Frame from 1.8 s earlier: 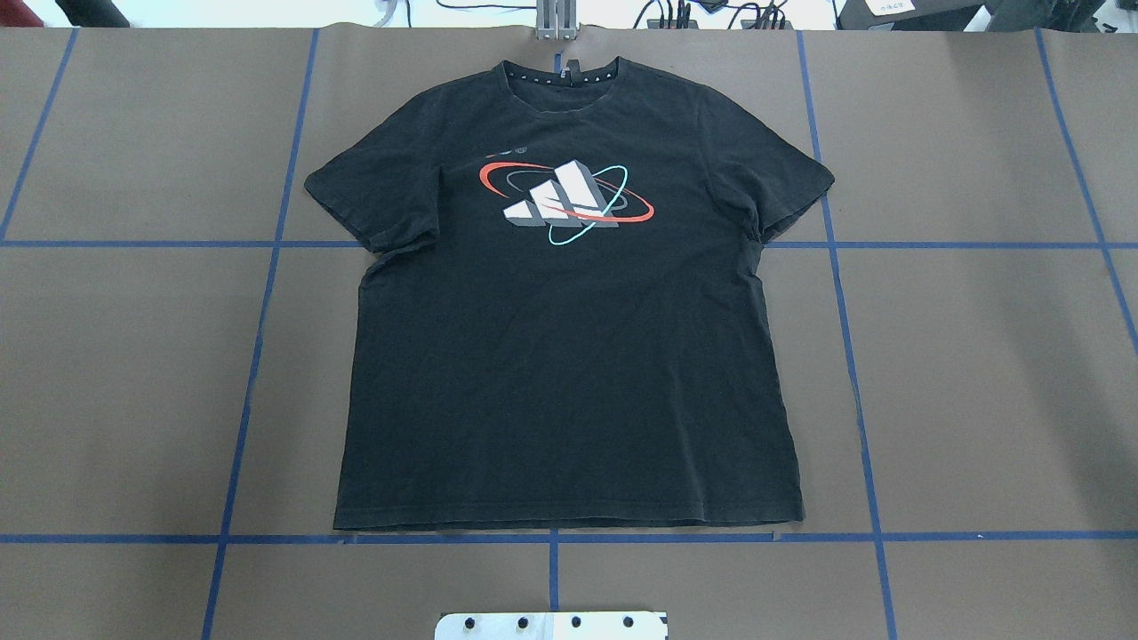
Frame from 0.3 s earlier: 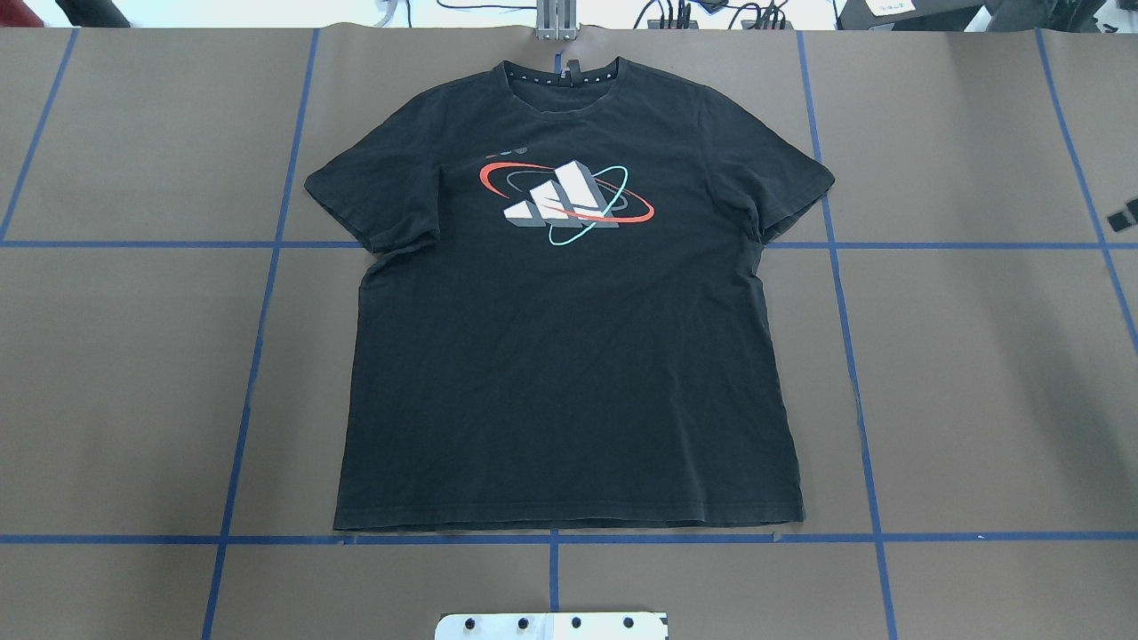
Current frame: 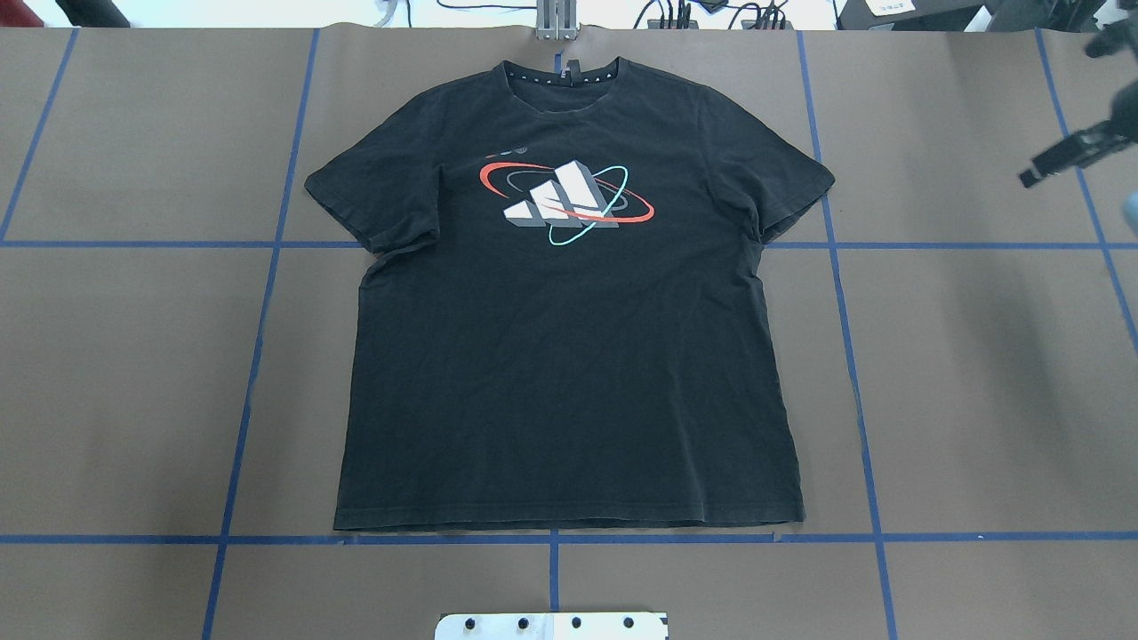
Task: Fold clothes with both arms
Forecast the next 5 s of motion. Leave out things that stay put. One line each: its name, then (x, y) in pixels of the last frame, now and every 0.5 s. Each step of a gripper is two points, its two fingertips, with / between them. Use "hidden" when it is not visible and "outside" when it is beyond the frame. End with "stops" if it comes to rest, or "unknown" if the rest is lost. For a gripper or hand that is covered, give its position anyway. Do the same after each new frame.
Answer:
robot's left gripper: outside outside outside outside outside outside outside outside outside outside (23, 118)/(82, 129)
robot's right gripper: (1023, 181)/(1075, 163) (846, 146)/(902, 145) (791, 152)/(838, 161) (800, 164)/(844, 171) (812, 171)/(843, 177) (820, 175)/(838, 178) (824, 175)/(824, 175) (756, 140)/(756, 140) (683, 129)/(683, 129) (653, 134)/(653, 134) (632, 140)/(648, 147)

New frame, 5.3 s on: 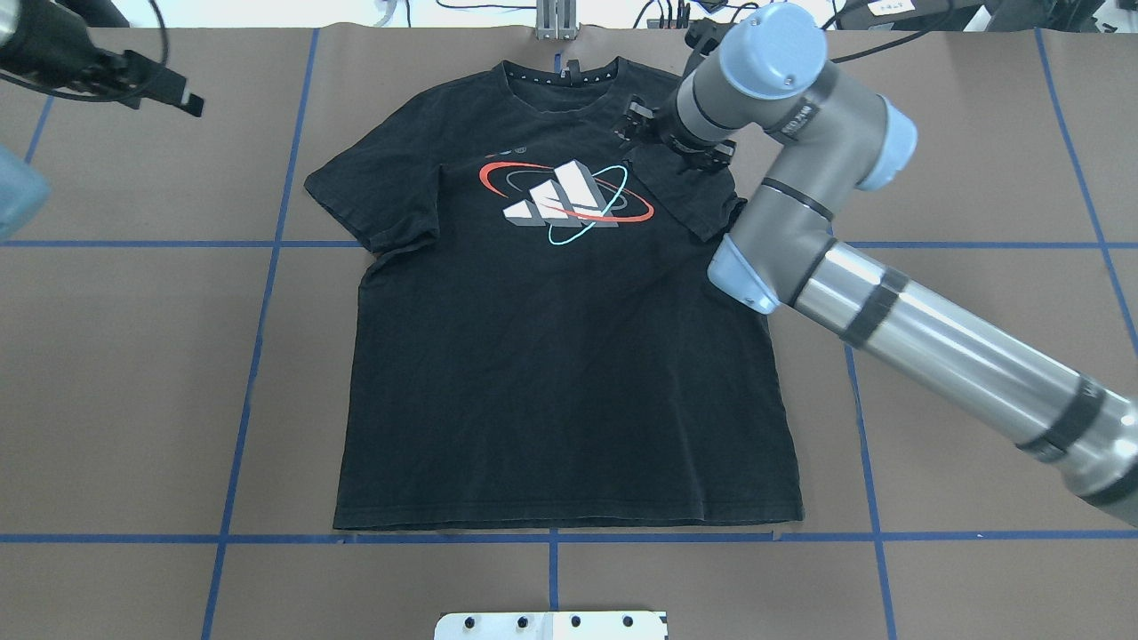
robot's left gripper: (140, 105)/(198, 114) (236, 115)/(287, 122) (279, 141)/(310, 144) (287, 168)/(313, 166) (292, 182)/(317, 179) (300, 190)/(321, 187) (312, 184)/(313, 184) (355, 153)/(355, 153) (428, 140)/(428, 140) (466, 156)/(466, 156) (465, 165)/(479, 160)
robot's right gripper: (629, 146)/(675, 166) (687, 176)/(747, 204) (708, 189)/(770, 217) (708, 192)/(770, 220) (707, 195)/(769, 223) (706, 199)/(768, 226) (705, 202)/(767, 228) (708, 205)/(769, 232) stops

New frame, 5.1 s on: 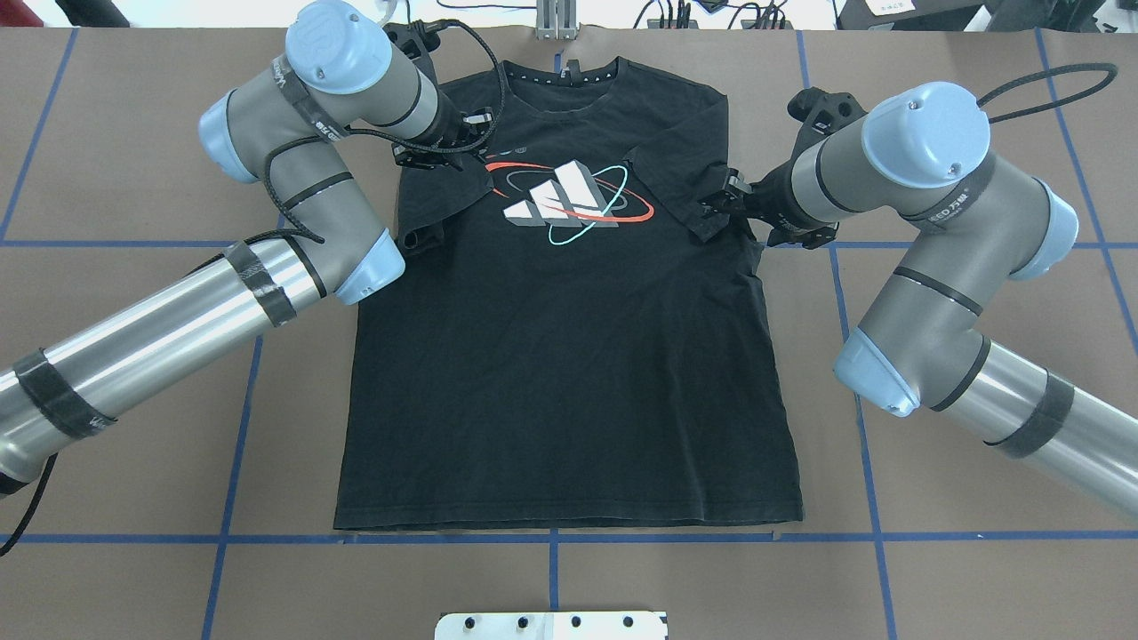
robot's left gripper: (464, 166)/(479, 160) (420, 186)/(478, 167) (396, 235)/(457, 217) (394, 253)/(455, 234) (389, 257)/(449, 236) (386, 259)/(446, 238) (386, 260)/(446, 239) (384, 261)/(444, 240) (381, 262)/(441, 242) (381, 262)/(441, 242) (395, 284)/(454, 260)
robot's right gripper: (708, 214)/(768, 239) (700, 212)/(760, 240) (693, 261)/(751, 298) (726, 369)/(783, 412) (753, 437)/(807, 476) (778, 488)/(828, 521) (786, 500)/(837, 535) (786, 503)/(836, 536) (783, 506)/(831, 538) (792, 510)/(819, 528) (806, 518)/(807, 519)

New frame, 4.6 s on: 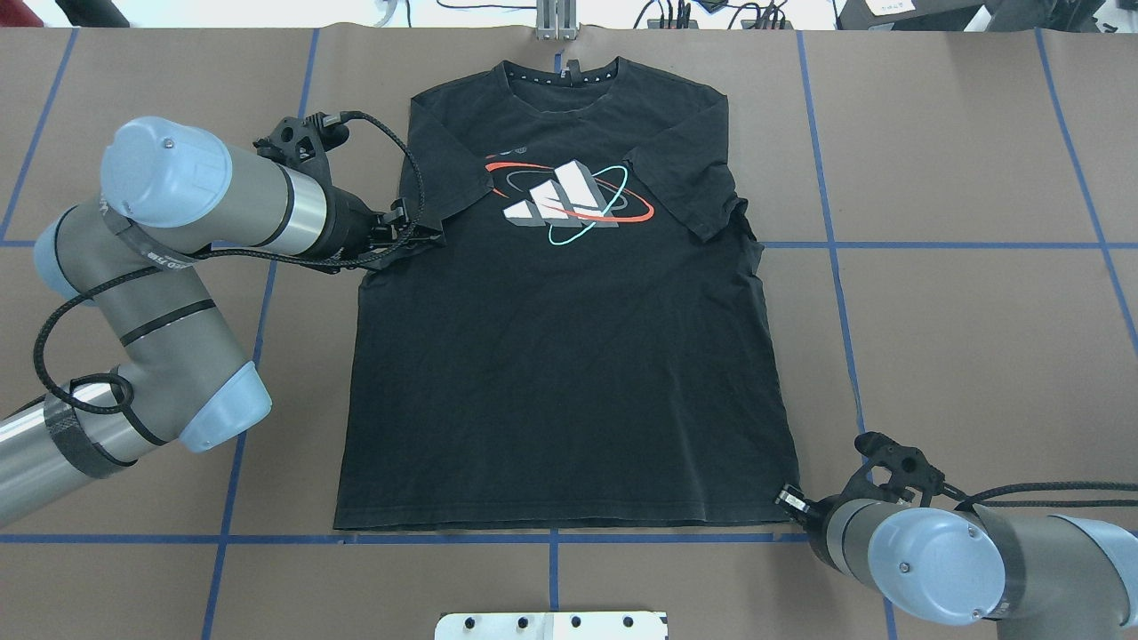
robot's left gripper: (381, 262)/(441, 242) (405, 305)/(463, 280) (378, 387)/(443, 364) (311, 440)/(377, 420) (334, 487)/(376, 472) (323, 512)/(358, 494) (315, 523)/(352, 503) (319, 534)/(355, 514) (325, 541)/(353, 525) (330, 538)/(349, 528) (342, 533)/(342, 533)

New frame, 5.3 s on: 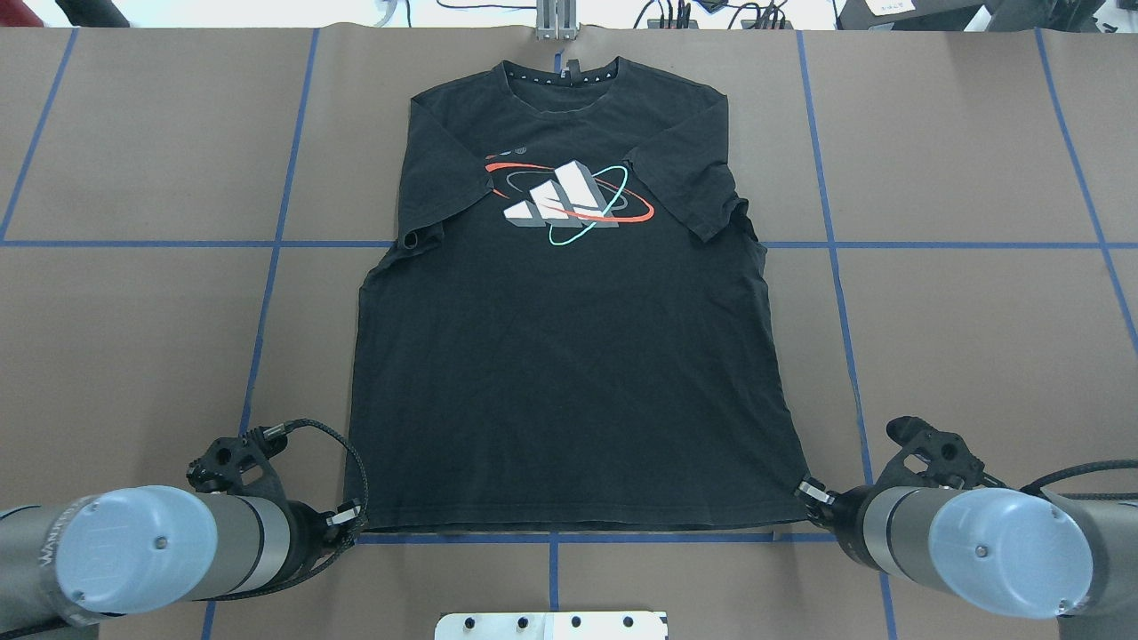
black printed T-shirt: (569, 313) (569, 339) (569, 365) (568, 347) (567, 293) (566, 267) (564, 252) (561, 242) (557, 233) stops
robot's left gripper: (346, 538)/(347, 538) (319, 552)/(319, 552) (302, 586)/(303, 585) (313, 513)/(313, 512) (314, 353)/(314, 353) (296, 246)/(296, 246) (315, 193)/(315, 193) (332, 156)/(332, 156) (334, 147)/(334, 147) stops
robot's right gripper: (818, 516)/(818, 516) (843, 537)/(843, 537) (854, 572)/(855, 572) (863, 505)/(863, 505) (843, 364)/(844, 365) (838, 257)/(839, 257) (819, 196)/(820, 196) (783, 159)/(784, 159) (764, 144)/(765, 144) stops

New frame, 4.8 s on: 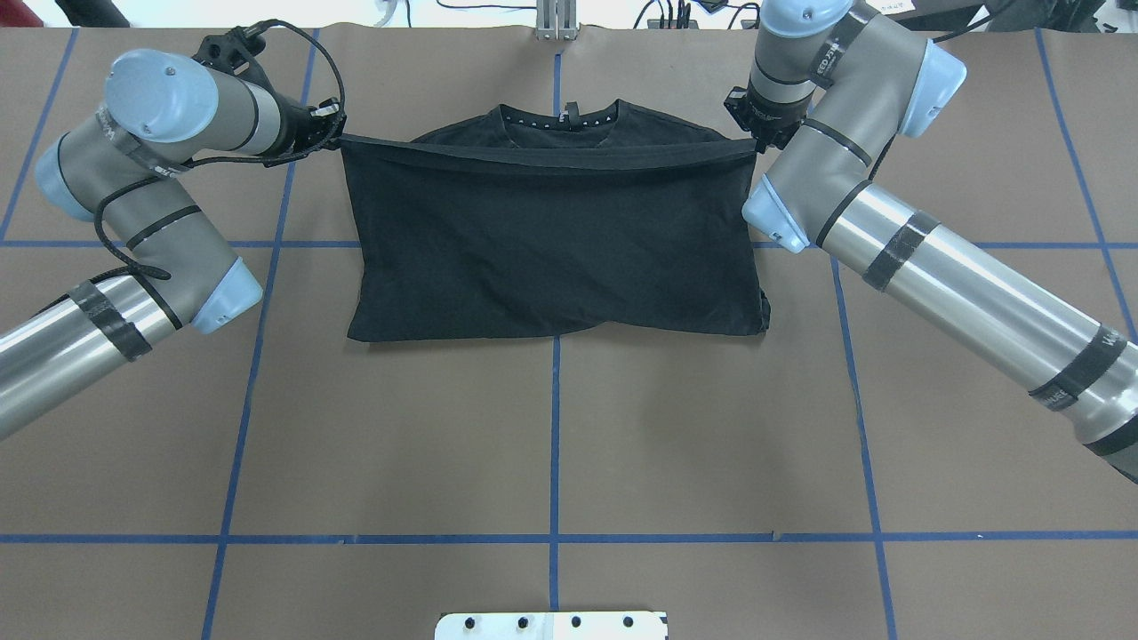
black printed T-shirt: (557, 228) (559, 229) (560, 229) (560, 229) (560, 229) (560, 229) (560, 229) (560, 229) (560, 229) (573, 238) (604, 281)
robot's right gripper: (764, 149)/(764, 149) (766, 153)/(766, 154) (753, 145)/(762, 149) (735, 157)/(770, 178) (739, 247)/(780, 274) (734, 291)/(772, 313) (730, 309)/(765, 327) (736, 311)/(758, 321) (754, 313)/(754, 313) (783, 335)/(783, 335) (787, 428)/(787, 428)

